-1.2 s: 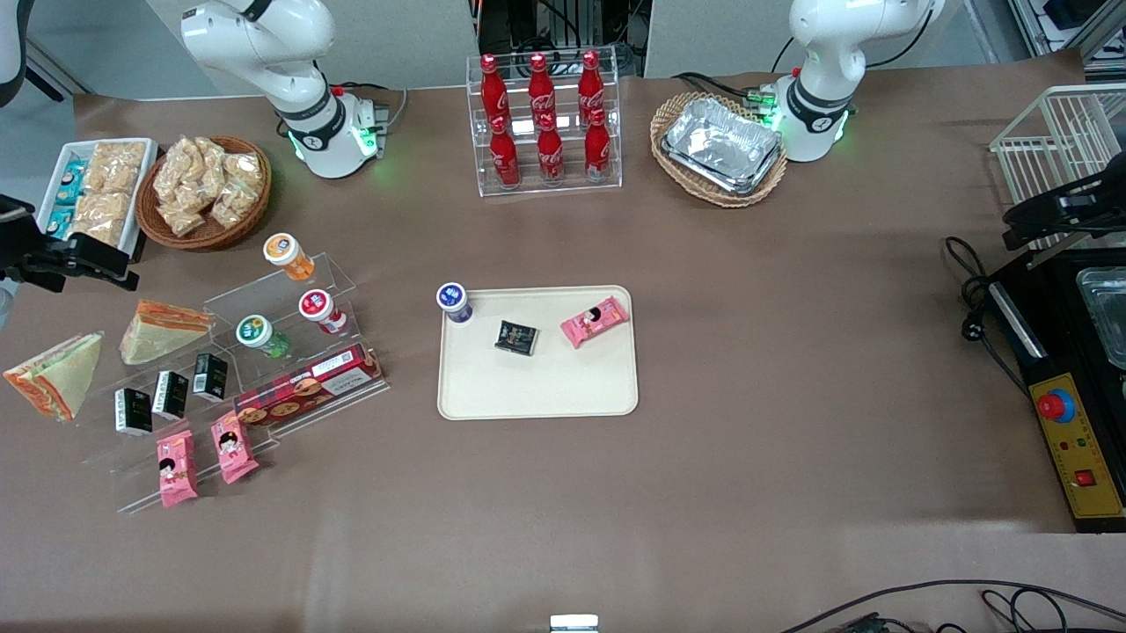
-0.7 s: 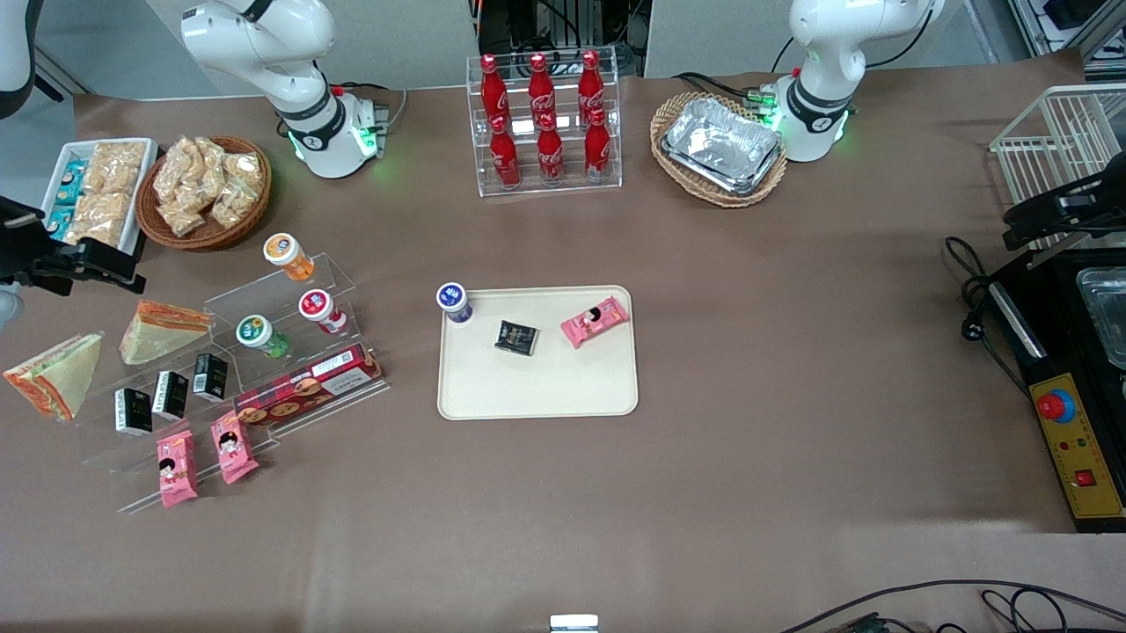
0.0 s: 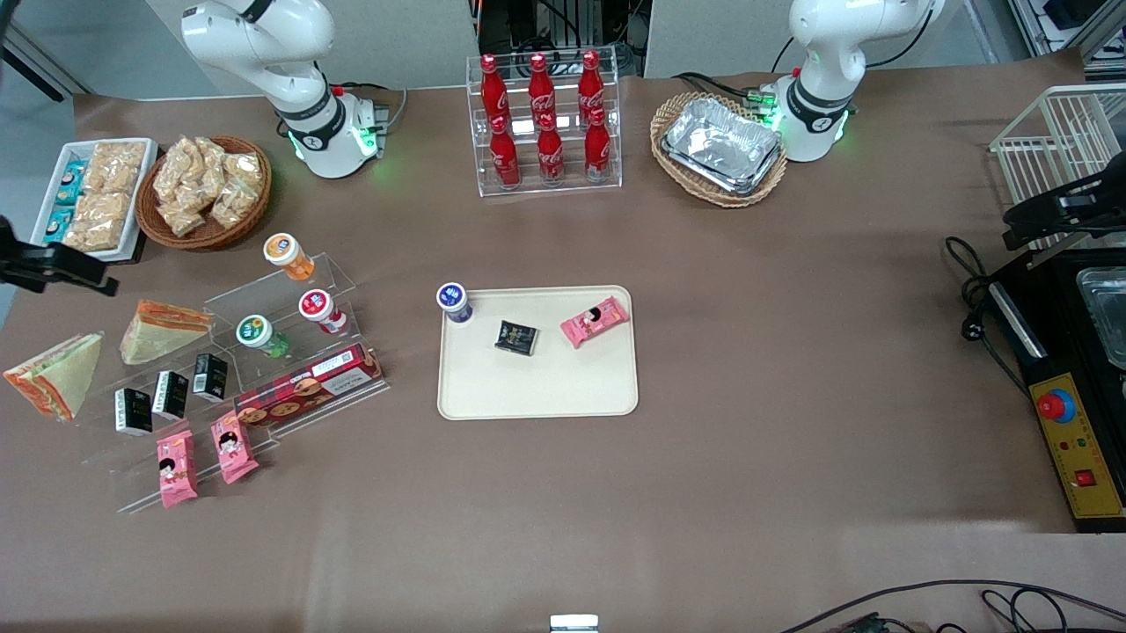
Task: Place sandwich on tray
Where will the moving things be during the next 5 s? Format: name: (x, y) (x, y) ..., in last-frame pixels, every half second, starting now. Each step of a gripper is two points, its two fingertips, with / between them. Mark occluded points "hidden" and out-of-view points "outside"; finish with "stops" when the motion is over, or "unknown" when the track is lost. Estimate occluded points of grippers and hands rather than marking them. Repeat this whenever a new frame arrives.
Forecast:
wrapped triangular sandwich: (56, 375) (56, 375) (56, 375) (56, 375) (56, 375) (56, 375) (56, 375) (36, 376) (105, 391) (241, 387) (390, 366)
gripper: (52, 287)/(116, 290) outside/(51, 309) outside/(11, 328) outside/(18, 367) outside/(42, 373) (26, 369)/(80, 375) (46, 375)/(73, 376) (15, 375)/(35, 374) (77, 387)/(100, 380) (222, 378)/(242, 366) (377, 358)/(390, 342)

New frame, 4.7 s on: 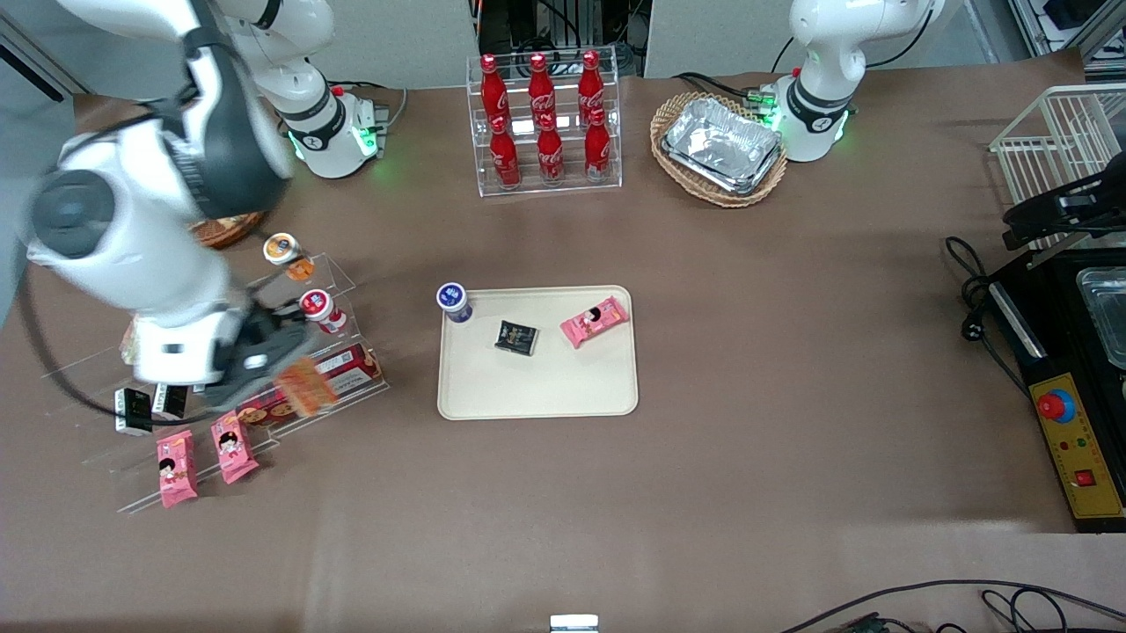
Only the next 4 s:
wrapped triangular sandwich: (297, 382) (436, 360) (465, 369) (489, 375) (513, 380) (526, 383) stops
gripper: (282, 372)/(300, 359) (417, 350)/(427, 333) (461, 370)/(466, 353) (499, 391)/(501, 372) (528, 385)/(527, 365) (525, 401)/(528, 357) (471, 408)/(491, 355) (351, 379)/(390, 328) (239, 332)/(291, 285)

